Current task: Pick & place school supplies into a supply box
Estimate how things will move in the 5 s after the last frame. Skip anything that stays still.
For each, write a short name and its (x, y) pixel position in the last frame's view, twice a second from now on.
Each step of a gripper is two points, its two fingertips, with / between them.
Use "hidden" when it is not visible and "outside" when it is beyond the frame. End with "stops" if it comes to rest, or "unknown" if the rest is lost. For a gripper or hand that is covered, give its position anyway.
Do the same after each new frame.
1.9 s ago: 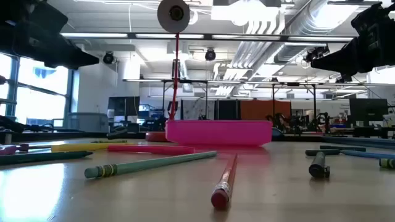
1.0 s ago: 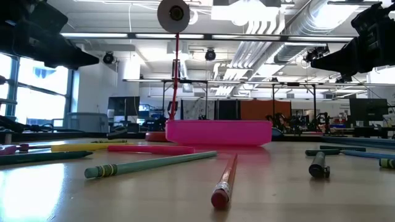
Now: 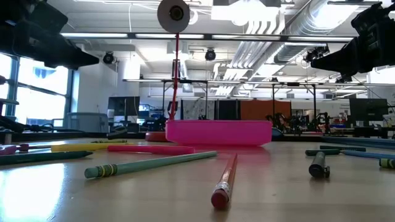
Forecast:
robot's left gripper: (99, 62)/(98, 61) (99, 62)/(98, 61) (100, 67)/(99, 67) (101, 70)/(100, 70) (101, 64)/(100, 63) (107, 62)/(107, 61) (110, 50)/(110, 49) (115, 80)/(116, 76) (109, 122)/(111, 122) (115, 135)/(120, 134) (108, 148)/(114, 148)
robot's right gripper: (313, 65)/(313, 65) (313, 65)/(313, 65) (313, 65)/(313, 65) (313, 65)/(313, 65) (313, 65)/(313, 65) (311, 47)/(311, 47) (314, 36)/(314, 36) (313, 34)/(313, 34) (311, 45)/(311, 45) (311, 45)/(311, 45) (312, 58)/(312, 58)

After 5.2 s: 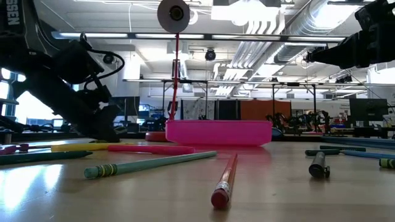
yellow crayon: (106, 142) (139, 125) (171, 109) hidden hidden hidden hidden hidden hidden hidden hidden
robot's left gripper: (109, 148)/(114, 148) (113, 148)/(114, 148) (168, 107)/(169, 106) (219, 109)/(221, 108) (229, 127)/(231, 126) (231, 127)/(233, 126) (230, 127)/(234, 125) (244, 107)/(251, 103) (252, 94)/(259, 89) (253, 92)/(259, 88) (245, 31)/(248, 27)
robot's right gripper: (312, 58)/(312, 58) (312, 58)/(312, 58) (312, 57)/(312, 57) (315, 53)/(315, 53) (312, 61)/(312, 61) (312, 69)/(312, 69) (310, 61)/(310, 61) (312, 89)/(311, 90) (322, 131)/(322, 130) (331, 153)/(333, 152) (326, 153)/(326, 153)

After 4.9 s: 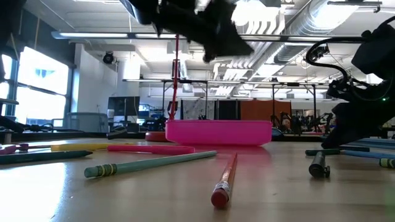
dark blue crayon: (347, 149) (315, 121) (264, 65) hidden hidden hidden hidden hidden hidden hidden hidden
dark green crayon: (322, 152) (322, 152) (322, 152) (322, 152) (322, 152) (322, 152) (322, 152) (312, 151) (295, 149) (289, 148) (289, 148)
robot's left gripper: (250, 51)/(254, 47) outside outside outside outside (198, 0)/outside (196, 2)/(197, 1) stops
robot's right gripper: (327, 154)/(328, 154) (294, 120)/(294, 120) (226, 64)/(226, 64) (196, 132)/(197, 132) (190, 124)/(192, 122) (205, 56)/(206, 57) (333, 119)/(322, 117) (319, 156)/(311, 152) (290, 138)/(286, 135) (288, 151)/(285, 149) (292, 158)/(291, 158)

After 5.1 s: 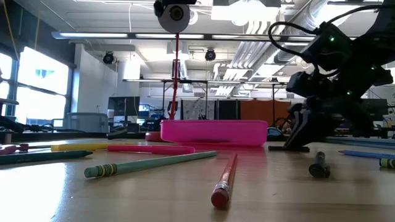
dark green crayon: (289, 149) (265, 94) hidden hidden hidden hidden hidden hidden hidden hidden hidden
yellow highlighter: (94, 147) (94, 147) (94, 147) (94, 147) (94, 147) (94, 147) (93, 147) (93, 147) (93, 147) (91, 147) (95, 131)
robot's left gripper: (196, 3)/(196, 2) (196, 3)/(196, 1) (190, 5)/(191, 3) (128, 50)/(128, 48) (106, 90)/(107, 88) (104, 130)/(105, 130) (115, 133)/(119, 133) (122, 154)/(130, 156) (115, 161)/(122, 163) (111, 165)/(118, 166) (119, 155)/(121, 155)
robot's right gripper: (292, 155)/(292, 155) (276, 97)/(276, 97) (221, 114)/(221, 114) (214, 123)/(215, 122) (214, 123)/(215, 122) (214, 124)/(215, 122) (213, 123)/(214, 122) (208, 118)/(210, 117) (189, 93)/(191, 94) (178, 69)/(180, 70) (180, 51)/(181, 55)

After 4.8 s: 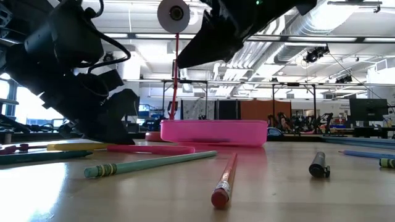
yellow highlighter: (90, 147) (104, 109) (172, 67) (202, 101) hidden hidden hidden hidden hidden hidden hidden
black pen: (319, 165) (319, 165) (319, 165) (319, 165) (319, 165) (319, 165) (319, 165) (311, 158) (270, 113) (219, 74) hidden
robot's left gripper: (112, 164)/(114, 164) (145, 115)/(146, 114) (206, 75)/(207, 74) (242, 105)/(243, 105) (239, 128)/(241, 128) (249, 92)/(250, 89) outside outside outside (127, 59)/(128, 56) (138, 72)/(140, 67)
robot's right gripper: (178, 60)/(179, 63) (189, 32)/(189, 38) (272, 36)/(268, 41) (346, 85)/(328, 86) (334, 129)/(318, 126) (336, 118)/(318, 115) (325, 152)/(308, 146) (317, 186)/(314, 184) (279, 84)/(277, 84) (204, 64)/(204, 64) (212, 121)/(212, 121)

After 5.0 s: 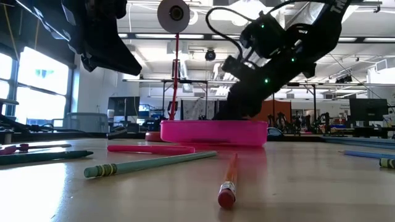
pink highlighter: (151, 149) (151, 149) (151, 149) (150, 149) (150, 149) (162, 149) (178, 149) (185, 143) (187, 123) (198, 100) hidden
robot's left gripper: (138, 72)/(140, 67) (139, 71)/(140, 66) (134, 73)/(134, 66) (131, 114)/(132, 111) (150, 142)/(148, 143) (168, 167)/(167, 169) (176, 175)/(177, 178) (184, 176)/(184, 176) (197, 113)/(198, 112) (206, 102)/(206, 101) (204, 128)/(204, 128)
robot's right gripper: (212, 121)/(212, 121) (212, 131)/(212, 131) (211, 132)/(212, 131) (202, 117)/(203, 115) (197, 76)/(198, 77) (199, 73)/(199, 73) (202, 65)/(201, 67) (204, 57)/(203, 59) (205, 57)/(204, 58) (233, 32)/(224, 36) (251, 35)/(237, 40)

